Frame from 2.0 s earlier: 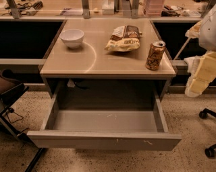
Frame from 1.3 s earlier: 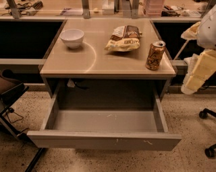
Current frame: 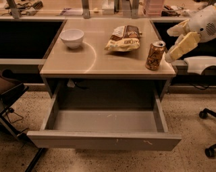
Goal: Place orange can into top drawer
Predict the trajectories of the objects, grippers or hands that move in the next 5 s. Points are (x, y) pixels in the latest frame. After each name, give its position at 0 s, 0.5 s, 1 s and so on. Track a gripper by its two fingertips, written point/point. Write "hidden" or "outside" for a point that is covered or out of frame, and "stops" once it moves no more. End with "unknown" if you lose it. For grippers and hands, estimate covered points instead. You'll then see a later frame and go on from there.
orange can: (155, 55) (155, 55) (155, 55) (155, 55) (155, 55) (155, 55) (155, 55) (155, 56) (155, 56) (154, 56) (160, 60)
robot gripper: (167, 59)/(168, 32) (169, 53)/(171, 30) (166, 45)/(171, 21) (165, 47)/(170, 24) (161, 56)/(165, 37) (155, 60)/(157, 43) (155, 62)/(158, 45) (153, 61)/(156, 46) (150, 58)/(154, 48) (150, 57)/(154, 49) (156, 61)/(159, 53)

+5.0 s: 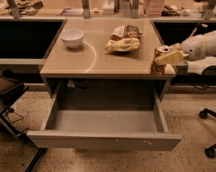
orange can: (160, 60) (184, 70) (192, 73) (183, 82) (165, 92) (159, 98) (152, 104) (132, 110) (117, 110) (108, 110) (110, 111)
robot gripper: (156, 61)/(159, 53) (181, 70)/(183, 60) (189, 73)/(192, 63) (179, 85)/(182, 73) (159, 98)/(164, 83) (153, 104)/(157, 89) (146, 111)/(151, 95) (126, 116)/(130, 101) (110, 115)/(114, 102) (101, 115)/(105, 103) (105, 116)/(108, 104)

